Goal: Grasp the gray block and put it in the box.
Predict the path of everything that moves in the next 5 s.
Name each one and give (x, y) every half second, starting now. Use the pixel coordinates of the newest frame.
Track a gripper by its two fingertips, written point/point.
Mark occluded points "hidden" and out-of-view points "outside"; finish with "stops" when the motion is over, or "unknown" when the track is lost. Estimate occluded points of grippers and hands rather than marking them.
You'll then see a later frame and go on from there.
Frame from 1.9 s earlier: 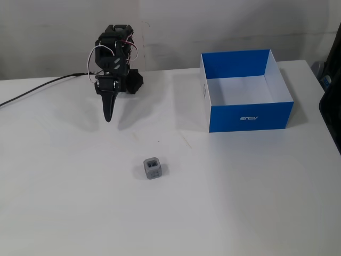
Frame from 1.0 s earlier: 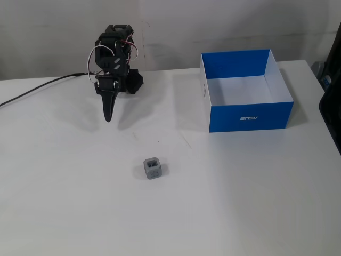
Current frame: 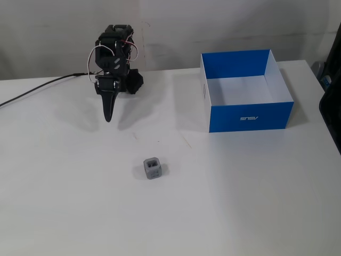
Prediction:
black gripper: (108, 122)/(108, 119) (107, 122)/(107, 119) (107, 119)/(107, 116) (100, 116)/(100, 114) (103, 125)/(103, 123) (127, 144)/(127, 141) (155, 154)/(154, 151) (160, 158)/(159, 156) (159, 154)/(159, 153) (152, 155)/(152, 153) (147, 154)/(146, 152)

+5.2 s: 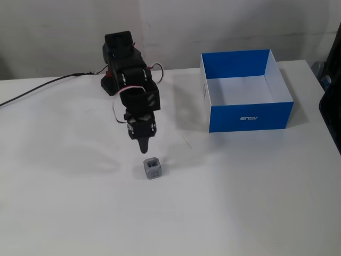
gray block: (152, 168) (152, 168) (152, 168) (152, 168) (152, 168) (152, 168) (155, 165) (168, 145) (191, 107) (212, 76) (219, 71)
black gripper: (144, 153)/(144, 151) (142, 152)/(142, 150) (146, 162)/(145, 156) (152, 168)/(150, 159) (154, 172)/(151, 162) (154, 172)/(151, 163) (156, 169)/(153, 159) (171, 147)/(164, 139) (195, 104)/(184, 98) (217, 70)/(203, 70) (227, 59)/(210, 61)

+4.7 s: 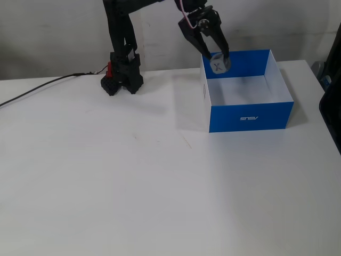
gray block: (220, 63) (218, 77) (216, 90) (215, 96) stops
black gripper: (226, 57)/(210, 58) (227, 60)/(210, 62) (227, 63)/(211, 66) (218, 71)/(208, 73) (199, 87)/(196, 88) (145, 111)/(144, 109) (130, 113)/(129, 110) (114, 114)/(114, 112) (112, 118)/(112, 116) (111, 121)/(111, 119) (108, 122)/(108, 119)

